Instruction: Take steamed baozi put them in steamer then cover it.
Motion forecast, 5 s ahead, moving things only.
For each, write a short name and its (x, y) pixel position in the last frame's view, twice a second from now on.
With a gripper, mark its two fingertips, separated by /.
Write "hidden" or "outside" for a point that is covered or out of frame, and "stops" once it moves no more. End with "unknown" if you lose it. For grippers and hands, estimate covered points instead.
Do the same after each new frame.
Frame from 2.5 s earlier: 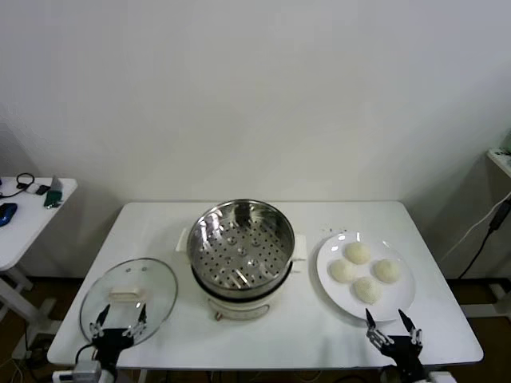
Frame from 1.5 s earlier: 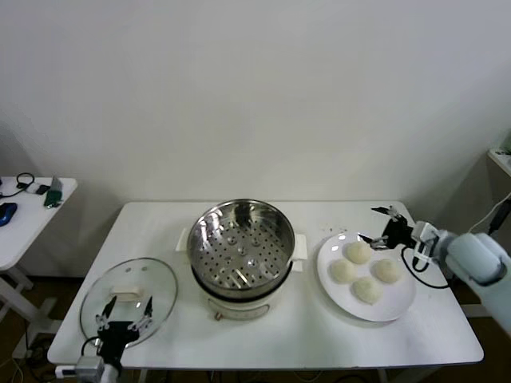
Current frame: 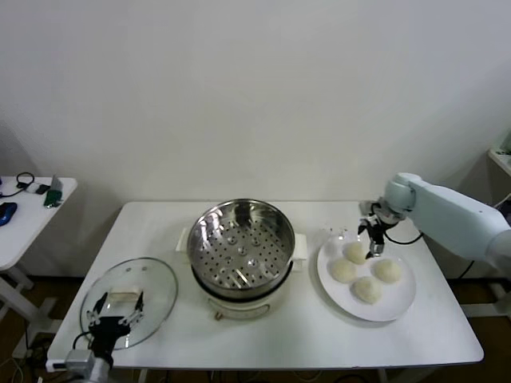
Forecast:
white baozi: (358, 253) (357, 252) (356, 251) (346, 214) (292, 193) (264, 215) (251, 225) (244, 229) stops
robot's right gripper: (360, 237)/(366, 262) (356, 241)/(362, 264) (358, 244)/(362, 259) (340, 200)/(349, 215) (272, 186)/(291, 197) (253, 220)/(273, 225) (240, 227)/(259, 230) (234, 227)/(258, 232) (257, 200)/(283, 217) (336, 201)/(348, 229) (363, 244)/(369, 273)

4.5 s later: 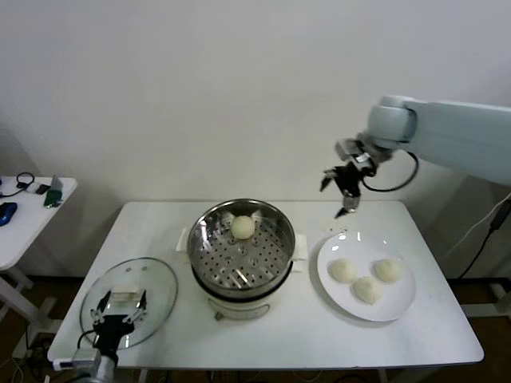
white baozi: (343, 271) (343, 271) (343, 271) (343, 271) (343, 269) (347, 261) (344, 236) (286, 191) (239, 219) (225, 238) (220, 246)
robot's left gripper: (109, 294)/(144, 293) (109, 294)/(143, 293) (107, 297)/(141, 296) (106, 298)/(141, 297) (107, 299)/(141, 298) (106, 300)/(140, 298) (108, 296)/(142, 295) (107, 292)/(141, 291) (104, 290)/(138, 289) (100, 293)/(135, 291) (97, 294)/(132, 292)
robot's right gripper: (336, 201)/(348, 229) (363, 244)/(369, 273) (358, 256)/(362, 284) (345, 255)/(348, 282) (344, 260)/(348, 286) (343, 260)/(348, 282) (339, 221)/(345, 243) (279, 185)/(285, 210) (236, 215)/(244, 240) (223, 232)/(231, 255) (217, 235)/(225, 260)

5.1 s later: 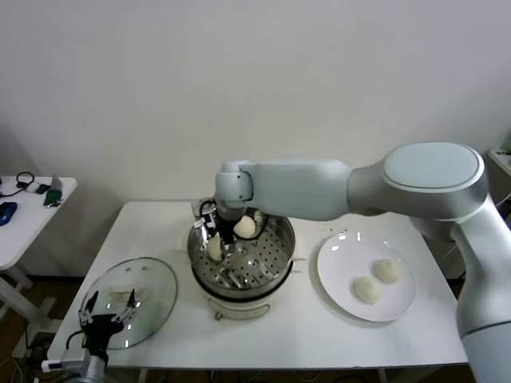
white baozi: (367, 290) (367, 290) (367, 290) (367, 290) (367, 290) (367, 290) (367, 290) (364, 261) (323, 216) (271, 226) (247, 262)
robot's right gripper: (216, 234)/(225, 261) (238, 216)/(248, 244) (336, 213)/(347, 242) (368, 254)/(379, 284) (370, 269)/(380, 299) (369, 276)/(378, 306) (368, 280)/(375, 306) (365, 258)/(375, 281) (318, 191)/(337, 211) (254, 226)/(282, 236) (238, 261)/(266, 266)

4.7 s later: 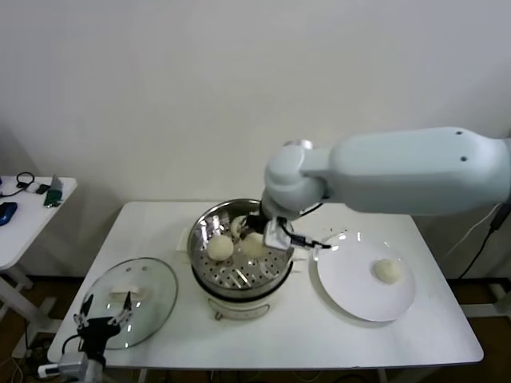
white baozi: (254, 245) (243, 273) (241, 272) stops
white baozi: (387, 271) (387, 271) (387, 271) (387, 271) (387, 271) (387, 271) (387, 271) (385, 270) (383, 254) (352, 245) (313, 240)
robot's left gripper: (92, 297)/(128, 294) (92, 297)/(128, 294) (93, 297)/(128, 294) (95, 294)/(130, 291) (95, 294)/(131, 290) (96, 296)/(131, 292) (94, 299)/(130, 295) (95, 299)/(130, 295) (96, 297)/(131, 293) (102, 292)/(137, 289) (98, 289)/(133, 286)
robot's right gripper: (244, 243)/(273, 251) (234, 268)/(261, 273) (224, 264)/(256, 272) (274, 216)/(300, 239) (366, 219)/(380, 247) (396, 244)/(407, 272) (388, 255)/(398, 282) (385, 258)/(394, 283) (384, 250)/(392, 272) (347, 186)/(356, 209) (283, 186)/(293, 211)

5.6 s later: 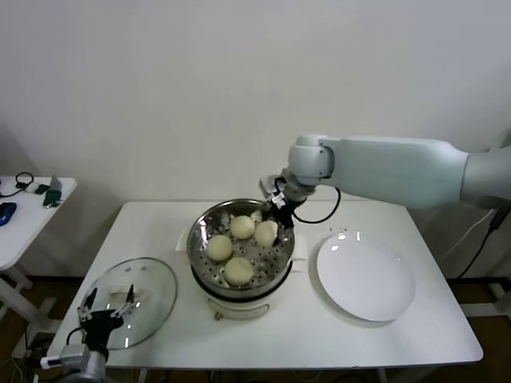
white baozi: (267, 233) (267, 243) (268, 252) stops
robot's left gripper: (96, 290)/(131, 287) (95, 291)/(130, 287) (93, 290)/(129, 285) (93, 285)/(129, 281) (81, 274)/(118, 269) (69, 257)/(108, 253) (50, 259)/(91, 262) (40, 268)/(69, 280) (76, 287)/(94, 302) (100, 288)/(113, 304) (113, 283)/(124, 300)
robot's right gripper: (266, 224)/(276, 247) (266, 234)/(277, 258) (265, 233)/(277, 260) (263, 172)/(263, 202) (305, 108)/(285, 130) (399, 133)/(370, 143) (439, 212)/(406, 216) (433, 272)/(400, 271) (423, 286)/(389, 284) (423, 292)/(389, 289) (425, 295)/(391, 291)

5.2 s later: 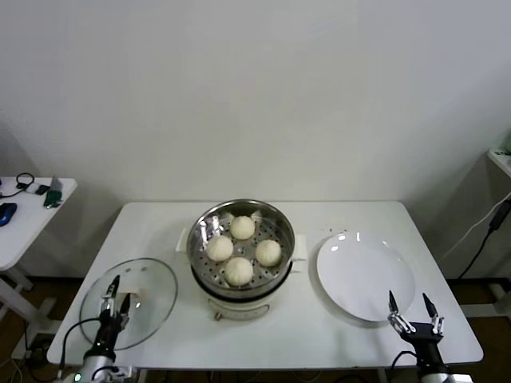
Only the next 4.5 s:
glass lid with cream handle: (129, 303) (128, 302) (127, 300) (123, 292) (113, 259) (141, 237) (191, 237) (231, 236) (240, 239) (240, 243)
robot's left gripper: (117, 279)/(128, 296) (117, 275)/(125, 288) (120, 283)/(122, 287) (119, 275)/(120, 276) (94, 239)/(96, 241) (120, 208)/(122, 210) (179, 212)/(180, 214) (223, 207)/(224, 209) (236, 213)/(236, 215) (233, 218)/(233, 220)
robot's right gripper: (426, 295)/(392, 292) (428, 294)/(393, 290) (425, 290)/(390, 287) (422, 289)/(388, 286) (423, 290)/(388, 288) (416, 288)/(381, 286) (409, 291)/(375, 288) (417, 297)/(383, 293) (421, 299)/(386, 295) (423, 299)/(389, 295)

